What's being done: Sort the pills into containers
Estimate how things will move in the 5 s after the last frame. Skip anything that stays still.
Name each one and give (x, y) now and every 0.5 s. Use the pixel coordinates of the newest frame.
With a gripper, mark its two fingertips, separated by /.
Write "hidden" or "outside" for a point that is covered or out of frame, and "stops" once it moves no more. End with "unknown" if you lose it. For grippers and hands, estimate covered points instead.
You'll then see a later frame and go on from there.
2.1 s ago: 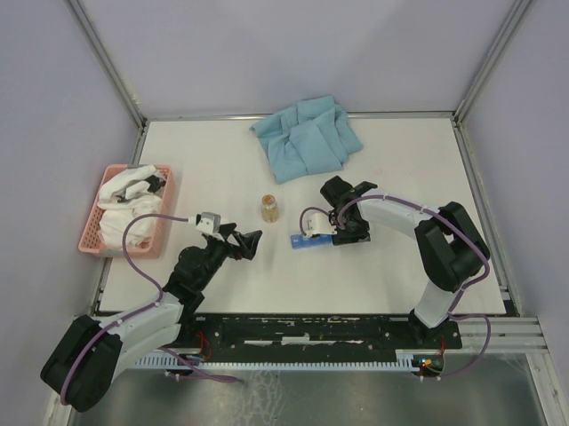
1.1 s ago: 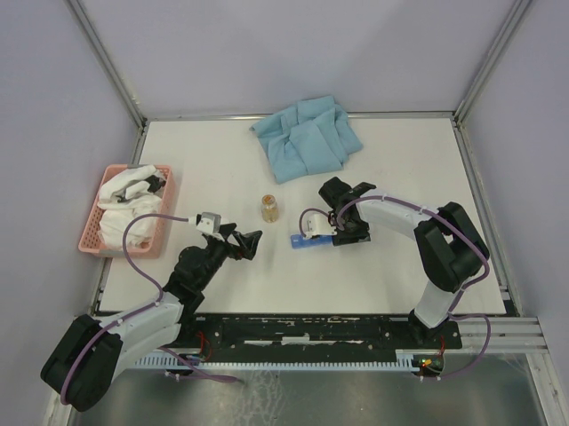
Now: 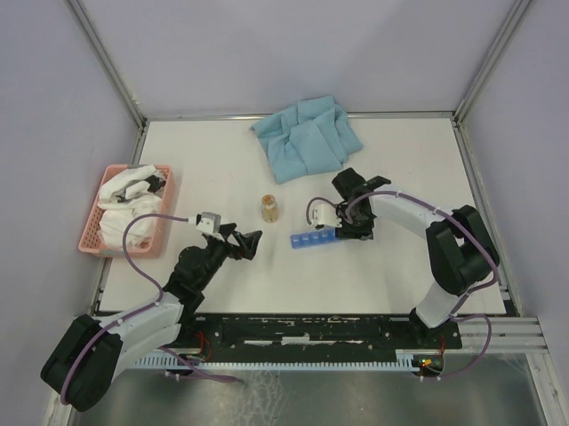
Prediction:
robot's left gripper: (236, 223)/(260, 230) (236, 223)/(259, 230) (226, 209)/(250, 209) (214, 221)/(240, 212) (206, 225)/(233, 217) (203, 221)/(229, 214) (209, 221)/(231, 217) (214, 227)/(232, 225) (214, 227)/(230, 224) (217, 225)/(230, 223) (219, 225)/(230, 224)
robot's right gripper: (364, 238)/(362, 222) (357, 235)/(358, 219) (326, 223)/(329, 208) (326, 218)/(327, 201) (317, 219)/(316, 201) (319, 228)/(318, 210) (322, 227)/(322, 208) stops

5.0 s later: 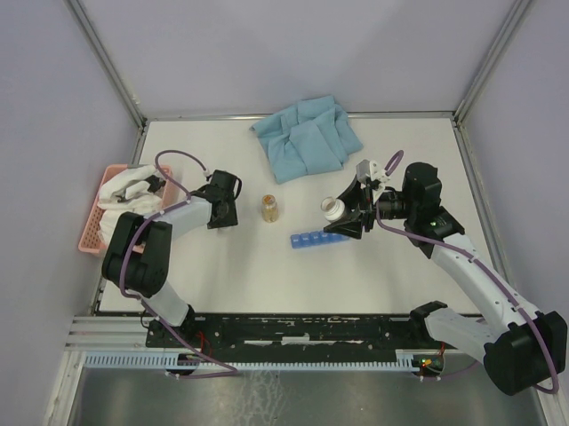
white pill bottle: (337, 211) (335, 219) (333, 226) (331, 234) (332, 233) (332, 233) (334, 235) (334, 233) (333, 230) stops
white bottle cap: hidden hidden hidden (310, 226) (317, 228) (320, 229) (322, 231) (323, 229) (322, 225) stops
robot's left gripper: (219, 225)/(230, 224) (232, 226)/(243, 223) (286, 234)/(291, 237) (307, 224)/(314, 226) (312, 227)/(320, 230) (314, 226)/(322, 229) (316, 229)/(324, 232) (319, 225)/(326, 229) (318, 220)/(325, 224) stops
robot's right gripper: (324, 227)/(324, 209) (325, 232)/(324, 213) (325, 248)/(322, 227) (325, 245)/(324, 225) (325, 244)/(325, 224) (324, 245)/(324, 225) (324, 247)/(325, 228) (322, 249)/(322, 232) (320, 243)/(321, 225) (323, 238)/(326, 220) (322, 242)/(323, 225)

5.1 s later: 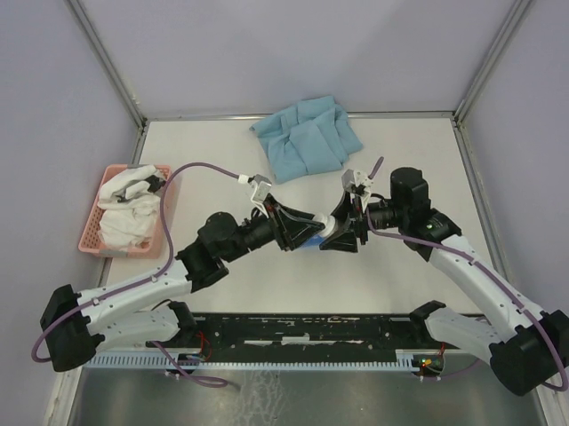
robot's left gripper: (318, 220)/(325, 226) (312, 213)/(321, 229) (283, 217)/(295, 235) (302, 218)/(319, 212) (312, 218)/(327, 213) (316, 219)/(327, 215) (320, 221)/(329, 219) (322, 224)/(329, 233) (305, 209)/(321, 236) (303, 218)/(325, 219) (310, 221)/(330, 219)
robot's right gripper: (320, 244)/(319, 227) (318, 241)/(315, 225) (321, 240)/(319, 222) (329, 235)/(329, 215) (327, 236)/(328, 215) (327, 237)/(327, 216) (327, 239)/(327, 219) (323, 250)/(320, 232) (320, 249)/(317, 230) (322, 247)/(320, 228) (323, 247)/(321, 227)

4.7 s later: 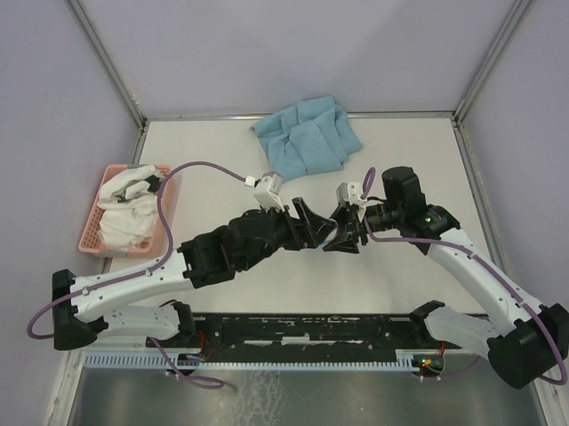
robot's left gripper: (311, 223)/(334, 222) (312, 222)/(329, 221) (317, 224)/(329, 223) (319, 221)/(327, 230) (319, 209)/(328, 236) (290, 204)/(303, 211) (310, 222)/(333, 216) (315, 219)/(332, 214) (318, 221)/(332, 217) stops

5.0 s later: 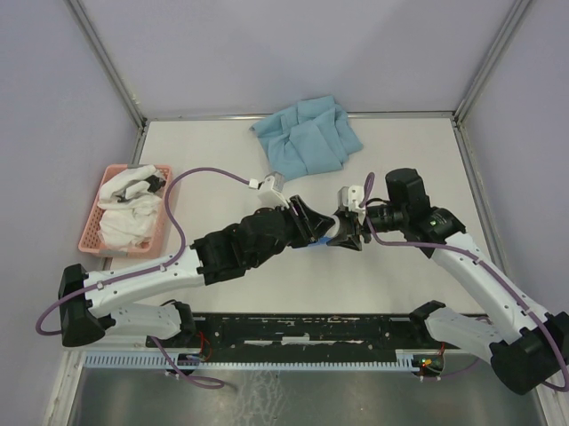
robot's left gripper: (322, 223)/(333, 221) (321, 222)/(327, 230) (318, 218)/(328, 242) (281, 209)/(295, 220) (310, 219)/(331, 217) (313, 219)/(330, 217) (319, 221)/(330, 220) (319, 224)/(329, 227) (318, 225)/(323, 234) (291, 212)/(308, 229) (309, 218)/(331, 220)
robot's right gripper: (326, 242)/(326, 222) (322, 248)/(320, 230) (322, 249)/(319, 231) (324, 244)/(323, 225) (327, 239)/(326, 220) (326, 240)/(326, 220) (326, 240)/(326, 221) (325, 245)/(324, 226) stops

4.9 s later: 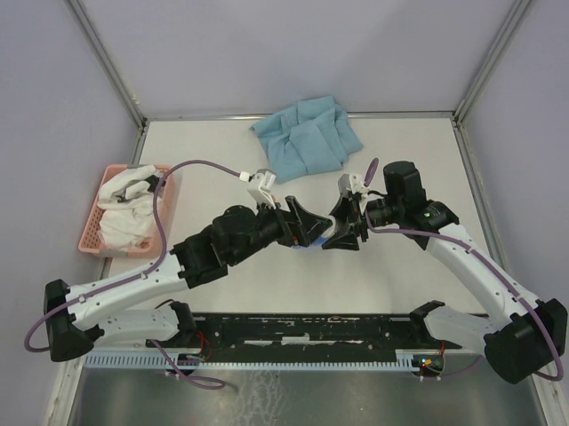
white pill bottle: (333, 227) (333, 227) (333, 227) (333, 227) (333, 225) (332, 225) (331, 225) (331, 225) (330, 227) (319, 232) (280, 230)
white bottle cap: (325, 225) (326, 225) (326, 225) (326, 225) (322, 222) (323, 223) (322, 222) (323, 223) (325, 224) (311, 228) (304, 231)
robot's left gripper: (307, 218)/(330, 220) (318, 219)/(327, 219) (317, 220)/(330, 221) (320, 221)/(329, 222) (318, 219)/(322, 227) (322, 217)/(324, 229) (302, 218)/(311, 248) (305, 220)/(322, 237) (318, 215)/(332, 222) (320, 217)/(329, 221) (253, 220)/(263, 220)

